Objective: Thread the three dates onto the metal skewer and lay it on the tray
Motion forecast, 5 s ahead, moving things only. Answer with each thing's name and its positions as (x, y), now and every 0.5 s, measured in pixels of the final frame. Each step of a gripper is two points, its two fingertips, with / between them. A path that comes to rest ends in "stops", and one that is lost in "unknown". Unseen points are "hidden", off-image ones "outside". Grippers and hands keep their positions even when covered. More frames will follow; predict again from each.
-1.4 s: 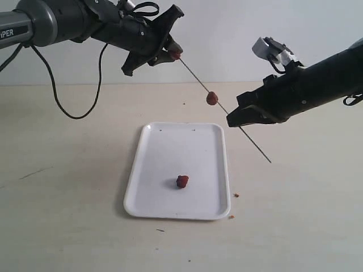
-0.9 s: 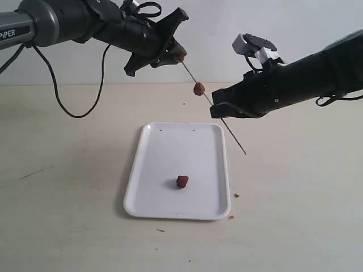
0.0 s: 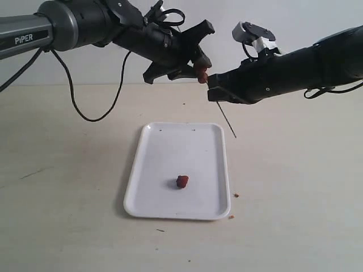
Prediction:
metal skewer: (206, 82) (230, 87) (253, 93) (271, 98) (271, 98) (271, 98) (271, 98) (270, 98) (270, 98) (259, 124) (247, 131)
dark red date: (203, 78) (225, 83) (246, 89) (264, 94) (263, 94) (263, 94) (263, 94) (263, 94) (263, 94) (250, 119) (237, 125)
dark red date: (200, 70) (221, 76) (241, 82) (258, 87) (258, 87) (258, 87) (258, 87) (257, 87) (256, 87) (244, 111) (231, 117)
robot's left gripper: (196, 74)/(212, 62) (191, 79)/(215, 65) (185, 107)/(209, 108) (195, 147)/(196, 169) (185, 166)/(180, 193) (186, 167)/(180, 194) (184, 176)/(180, 194) (184, 178)/(181, 193) (182, 181)/(180, 190) (216, 112)/(223, 114) (193, 53)/(199, 46)
robot's right gripper: (207, 96)/(208, 96) (219, 100)/(220, 100) (278, 101)/(279, 101) (274, 109)/(275, 109) (274, 110)/(275, 110) (274, 109)/(274, 109) (273, 110)/(274, 110) (273, 110)/(274, 110) (273, 109)/(273, 109) (270, 133)/(270, 134) (243, 138)/(244, 138)

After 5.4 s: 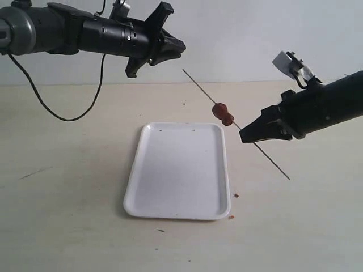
metal skewer: (236, 125) (235, 120) (234, 117) (233, 116) (234, 113) (234, 100) (236, 96) (225, 111) (202, 135) (191, 153) (192, 171)
dark red date: (227, 119) (227, 115) (227, 113) (226, 110) (226, 108) (228, 96) (231, 93) (220, 107) (198, 130) (190, 148) (192, 164)
dark red date: (220, 111) (220, 107) (219, 104) (219, 102) (219, 99) (223, 87) (226, 85) (216, 99) (195, 122) (189, 139) (192, 156)
dark red date: hidden hidden hidden hidden hidden hidden (220, 75) (210, 89) (192, 113) (188, 130) (191, 148)
robot's left gripper: (181, 54)/(186, 46) (181, 56)/(186, 48) (184, 58)/(189, 51) (184, 59)/(189, 51) (192, 61)/(197, 53) (220, 71)/(226, 64) (218, 83)/(240, 62) (188, 99)/(189, 99) (133, 68)/(133, 68) (40, 68)/(40, 68) (25, 56)/(26, 57)
robot's right gripper: (240, 137)/(240, 137) (239, 135)/(240, 135) (238, 132)/(239, 132) (237, 129)/(238, 129) (236, 126)/(237, 126) (236, 110)/(237, 110) (238, 109)/(239, 109) (218, 130)/(219, 130) (206, 146)/(207, 147) (181, 167)/(182, 168) (185, 185)/(187, 187)

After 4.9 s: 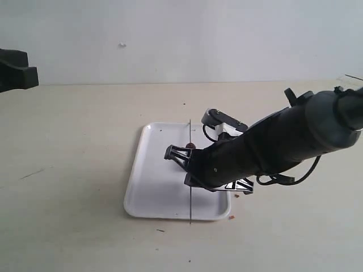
metal skewer: (190, 171) (199, 170) (197, 172) stops
robot's left gripper: (25, 56)/(26, 57) (26, 58)/(27, 58) (12, 80)/(13, 80) outside outside outside outside outside outside outside outside
robot's right gripper: (185, 182)/(185, 183) (173, 173)/(200, 185) (173, 145)/(202, 153) (226, 79)/(227, 79) (362, 26)/(362, 26) outside outside outside outside outside outside

